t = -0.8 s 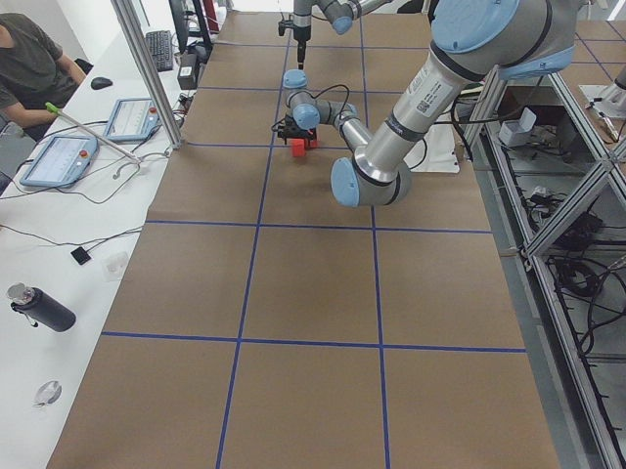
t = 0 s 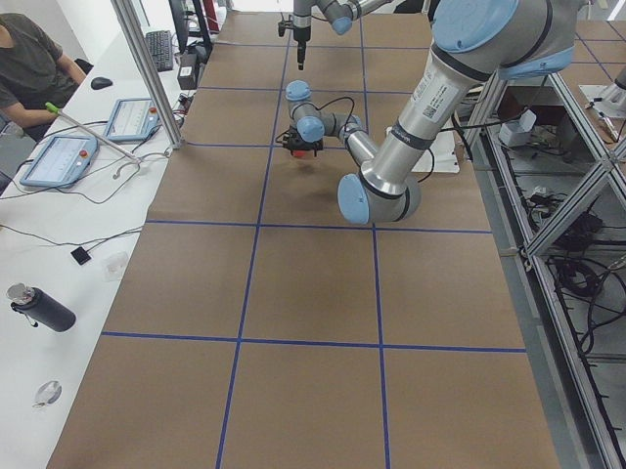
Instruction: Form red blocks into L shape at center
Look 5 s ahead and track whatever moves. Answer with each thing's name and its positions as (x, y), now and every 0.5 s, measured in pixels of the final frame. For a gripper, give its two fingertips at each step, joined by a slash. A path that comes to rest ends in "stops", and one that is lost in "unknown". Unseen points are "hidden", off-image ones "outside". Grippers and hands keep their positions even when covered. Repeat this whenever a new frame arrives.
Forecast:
robot's left gripper: (315, 156)/(293, 154) (316, 156)/(295, 155) (317, 153)/(296, 152) (317, 154)/(296, 152) (318, 156)/(297, 154) (330, 174)/(310, 164) (333, 207)/(320, 188) (319, 253)/(314, 227) (303, 302)/(305, 271) (299, 310)/(303, 279) (295, 307)/(298, 275)
robot's right gripper: (301, 71)/(302, 62) (301, 71)/(302, 62) (301, 71)/(302, 62) (301, 71)/(302, 61) (301, 71)/(302, 61) (299, 68)/(301, 59) (295, 60)/(297, 51) (296, 42)/(297, 34) (298, 34)/(298, 25) (297, 28)/(298, 20) (294, 27)/(295, 20)

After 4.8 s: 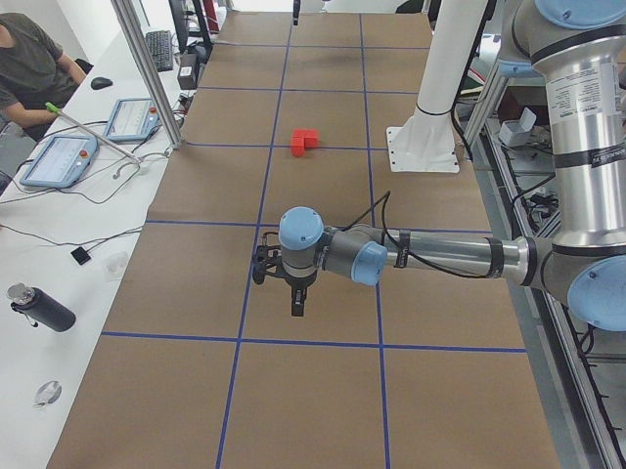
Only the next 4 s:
robot's left gripper: (298, 310)/(301, 278) (290, 302)/(293, 270) (288, 302)/(291, 269) (288, 301)/(290, 269) (292, 309)/(293, 276) (294, 312)/(294, 279) (291, 308)/(292, 276) (289, 306)/(291, 273) (289, 297)/(291, 265)

